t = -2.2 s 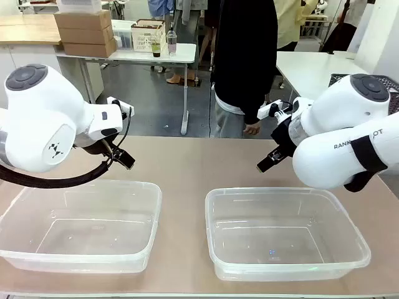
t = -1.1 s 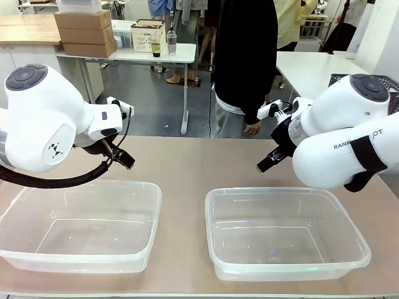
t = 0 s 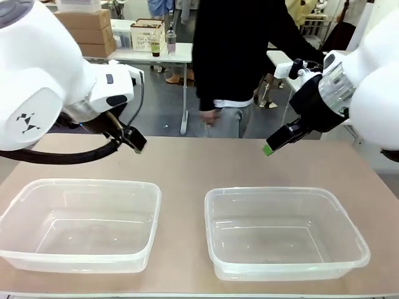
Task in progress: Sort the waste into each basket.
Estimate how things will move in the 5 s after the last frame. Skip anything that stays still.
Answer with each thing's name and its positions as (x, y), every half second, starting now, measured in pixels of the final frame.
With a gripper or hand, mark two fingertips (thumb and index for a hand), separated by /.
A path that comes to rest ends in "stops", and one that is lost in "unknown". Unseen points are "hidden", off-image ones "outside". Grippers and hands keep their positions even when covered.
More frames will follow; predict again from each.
dark perforated basket: hidden (348, 115) (318, 145) (318, 154) stops
crushed red can: hidden hidden (288, 127) (288, 136) hidden hidden hidden (311, 149) hidden hidden hidden
crushed black can: hidden hidden (323, 147) (324, 159) (322, 160) (321, 160) hidden hidden hidden hidden hidden
clear unlabelled bottle: hidden hidden (301, 137) (301, 149) (299, 152) stops
hand on the left: (215, 118)/(210, 126) (188, 126)/(184, 131) (187, 131)/(183, 135) (186, 128)/(181, 133) outside outside outside outside outside (314, 145)/(306, 153) (326, 143)/(317, 153)
hand on the right: outside (327, 91)/(335, 90) (323, 115)/(333, 113) (326, 128)/(335, 128) (324, 140)/(334, 141) (323, 153)/(332, 154) outside outside outside (318, 143)/(325, 148) outside
robot's left gripper: (141, 151)/(113, 136) (115, 113)/(105, 118) (104, 104)/(98, 116) (101, 104)/(94, 114) (64, 132)/(44, 133) (6, 162)/outside (17, 171)/outside (35, 190)/(4, 190) (30, 197)/outside (27, 211)/outside (32, 215)/(15, 216)
robot's right gripper: (290, 142)/(265, 151) (306, 134)/(298, 111) (305, 129)/(306, 95) (308, 129)/(307, 96) (254, 152)/(240, 126) (183, 189)/(154, 179) (181, 201)/(149, 194) (178, 209)/(141, 208) (180, 214)/(143, 211) (160, 227)/(143, 225) (157, 228)/(150, 227)

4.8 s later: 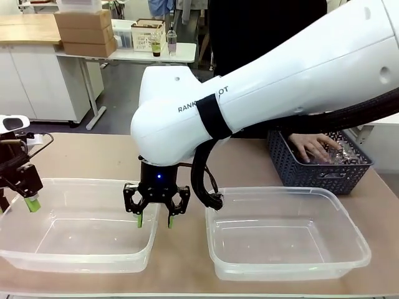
clear plastic tub: (80, 226) (80, 226) (80, 220) (91, 198) (107, 178) (112, 177) (165, 174) (193, 179) (191, 178) (189, 177) (188, 176)
crushed red can: hidden hidden hidden (314, 132) (306, 135) (304, 138) hidden (301, 131) (302, 127) (303, 123) (269, 109)
crushed red can: hidden hidden hidden hidden (334, 146) (334, 146) (334, 148) (340, 163) (324, 154) (308, 146) (301, 142)
crushed black can: hidden hidden hidden hidden (324, 153) (315, 152) hidden hidden hidden (310, 152) (308, 154)
hand on the left: (340, 148)/(330, 161) (305, 134)/(298, 141) (311, 138)/(302, 149) (319, 142)/(320, 155) (311, 133)/(301, 144) (309, 132)/(302, 139) (330, 147)/(325, 157) outside outside (299, 121)/(302, 131) (274, 101)/(271, 120)
hand on the right: outside (335, 138)/(345, 148) (321, 150)/(332, 155) (308, 127)/(324, 142) (308, 128)/(333, 142) (309, 126)/(324, 138) (314, 123)/(325, 132) (318, 147)/(337, 153) outside outside outside
robot's left gripper: (26, 214)/(18, 215) (25, 217)/(22, 217) (25, 209)/(23, 210) (29, 197)/(26, 197) (45, 160)/(43, 161) (49, 172)/(46, 173) (97, 166)/(95, 166) (129, 163)/(126, 163) (126, 165)/(124, 165) stops
robot's right gripper: (169, 227)/(140, 226) (159, 227)/(149, 227) (157, 226)/(155, 226) (171, 200)/(168, 200) (201, 173)/(199, 173) (202, 173)/(199, 173) (241, 171)/(239, 171) (266, 183)/(264, 182) (258, 177)/(256, 177) stops

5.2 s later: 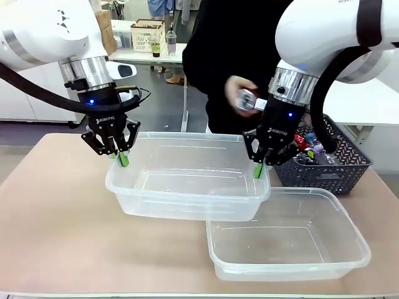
clear plastic tub: (188, 176) (188, 176) (188, 176) (188, 176) (188, 176) (188, 176) (188, 176) (188, 176) (188, 176) (186, 156) (183, 126)
crushed red can: (246, 101) (194, 154) (189, 178) (189, 178) (194, 178) (195, 178) (195, 179) (199, 176) (199, 174) (197, 157) (192, 127)
crushed red can: (301, 142) (302, 143) (305, 133) (245, 100) (156, 178) (158, 185) (161, 192) (148, 189) (148, 189) (148, 169) (148, 138)
crushed black can: (307, 156) (307, 156) (312, 156) (312, 158) (311, 154) (258, 166) (204, 178) (218, 194) (203, 195) (201, 177) (198, 149)
hand on the left: (257, 87)/(251, 113) (207, 135)/(186, 138) (226, 105)/(224, 120) (250, 91)/(244, 109) (197, 126)/(178, 145) (207, 120)/(188, 134) (218, 113)/(198, 123) (209, 99)/(206, 112) (172, 102)/(170, 117) (147, 99)/(150, 123) (139, 98)/(152, 121)
hand on the right: outside (297, 137)/(312, 149) (312, 131)/(328, 137) outside (302, 149)/(316, 154) outside outside (327, 98)/(324, 108) outside (246, 99)/(231, 124) (232, 97)/(216, 123)
robot's left gripper: (127, 166)/(124, 166) (127, 166)/(124, 166) (126, 166)/(124, 166) (126, 166)/(124, 166) (126, 166)/(124, 166) (126, 166)/(124, 166) (126, 166)/(124, 166) (126, 166)/(124, 166) (126, 166)/(124, 166) (125, 154)/(123, 155) (129, 118)/(127, 118)
robot's right gripper: (258, 178)/(256, 177) (258, 178)/(256, 177) (258, 178)/(256, 177) (258, 178)/(256, 177) (258, 178)/(256, 177) (258, 178)/(256, 177) (258, 178)/(256, 177) (258, 178)/(256, 177) (258, 178)/(256, 177) (253, 166)/(251, 165) (243, 124)/(241, 123)

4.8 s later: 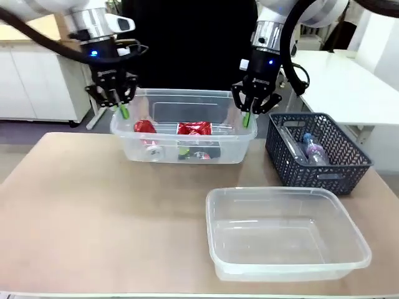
clear plastic tub: (184, 126) (183, 126) (184, 124) (185, 123) (185, 125) (185, 126) (185, 127) (184, 127) (174, 122) (126, 119) (47, 145)
crushed red can: (194, 130) (190, 123) (191, 122) (191, 121) (193, 123) (193, 124) (192, 125) (190, 129) (189, 128) hidden (64, 130)
crushed red can: (148, 139) (148, 137) (149, 137) (150, 136) (151, 137) (152, 138) (153, 138) (152, 138) (146, 130) (121, 111) (70, 143)
crushed black can: (199, 151) (197, 146) (198, 146) (199, 145) (199, 147) (199, 149) (198, 149) (197, 149) (196, 146) hidden (49, 141)
hand on the left: (141, 100)/(147, 121) (137, 96)/(156, 121) (139, 95)/(156, 121) (140, 93)/(156, 121) (142, 91)/(159, 121) (143, 90)/(160, 122) (143, 90)/(159, 123) (142, 90)/(158, 123) outside outside (42, 120)/(45, 128)
hand on the right: (234, 98)/(221, 122) (230, 94)/(210, 123) (231, 93)/(211, 122) (232, 92)/(211, 120) (231, 93)/(213, 122) (230, 94)/(213, 123) (229, 95)/(213, 123) (227, 94)/(211, 123) (217, 92)/(206, 120) (191, 91)/(194, 118) (187, 103)/(190, 121)
robot's left gripper: (126, 121)/(124, 122) (130, 119)/(128, 119) (130, 117)/(128, 117) (140, 112)/(115, 117) (140, 99)/(109, 106) (138, 100)/(108, 108) (139, 104)/(109, 112) (140, 102)/(110, 111) (178, 144)/(144, 150) (197, 155)/(164, 160) (214, 195)/(182, 198)
robot's right gripper: (246, 130)/(244, 130) (241, 127)/(240, 126) (242, 125)/(241, 124) (246, 123)/(236, 120) (254, 106)/(235, 99) (268, 107)/(240, 96) (266, 109)/(239, 99) (269, 109)/(242, 99) (368, 156)/(329, 155) (395, 172)/(352, 175) (381, 197)/(340, 197)

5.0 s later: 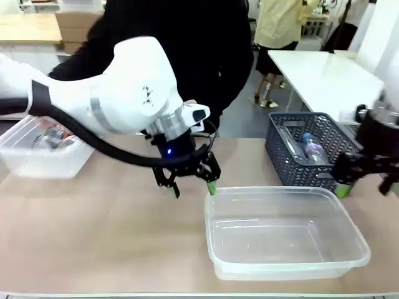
clear plastic tub: (47, 145) (51, 153) stops
clear plastic tub: (284, 234) (284, 234) (284, 234) (284, 234) (285, 235) (284, 234) (271, 222) (231, 194) (194, 166) stops
crushed red can: (64, 130) (70, 135) stops
crushed red can: (70, 143) (74, 151) (80, 145) stops
crushed black can: (49, 141) (47, 154) stops
water bottle with blue cap: (315, 153) (315, 153) (315, 153) (316, 147) (316, 136) (317, 127) hidden hidden (311, 154) (309, 154) (304, 153)
clear plastic cup: (303, 154) (303, 154) (303, 154) hidden hidden hidden hidden hidden hidden (321, 159) (323, 158)
hand on the left: (42, 120)/(45, 128) outside outside outside outside (322, 143)/(315, 154) (305, 136)/(306, 152) (305, 139)/(299, 151) (300, 133)/(302, 152) (308, 137)/(319, 157) (292, 128)/(287, 142)
hand on the right: (187, 103)/(190, 121) (230, 136)/(235, 140) (229, 137)/(234, 141) (254, 133)/(261, 136) (289, 127)/(297, 130) (316, 129)/(327, 132) (312, 153)/(330, 162) outside (302, 131)/(322, 149) (305, 126)/(322, 144) (300, 136)/(321, 148)
robot's left gripper: (214, 195)/(182, 198) (224, 204)/(192, 205) (223, 205)/(197, 206) (215, 212)/(199, 211) (214, 219)/(210, 219) (212, 216)/(210, 216) (196, 194)/(193, 194) (155, 166)/(153, 167) (131, 144)/(129, 145) stops
robot's right gripper: (381, 197)/(340, 197) (359, 210)/(322, 209) (352, 223)/(326, 223) (347, 224)/(332, 224) (341, 225)/(338, 225) (343, 225)/(341, 225) (348, 224)/(346, 224) (303, 190)/(300, 190) (261, 163)/(259, 163) stops

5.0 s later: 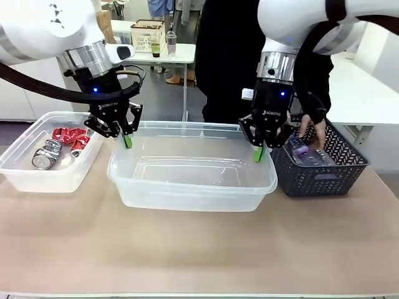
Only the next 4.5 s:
water bottle with blue cap: (304, 153) (300, 139) (275, 122) (234, 139) (192, 156) (165, 168) (161, 171) (156, 173) stops
clear plastic cup: (323, 158) (332, 160) (318, 149) (288, 117) (258, 85) (237, 83) (231, 125) (224, 167) (229, 172) (235, 174)
clear unlabelled bottle: (297, 153) (300, 153) (303, 153) (298, 152) (294, 151) (280, 139) (252, 111) (223, 83) (220, 137) (203, 156)
hand on the left: (292, 128)/(287, 142) (305, 134)/(297, 144) outside outside outside (235, 64)/(235, 79) (231, 74)/(226, 88) (227, 85)/(218, 97) (216, 120)/(198, 132) (206, 131)/(191, 139)
hand on the right: (300, 136)/(321, 148) (303, 136)/(315, 143) (293, 115)/(298, 121) (275, 96)/(280, 103) (257, 78)/(262, 85) (248, 65)/(250, 77) (253, 61)/(250, 81) (258, 57)/(249, 86) outside outside

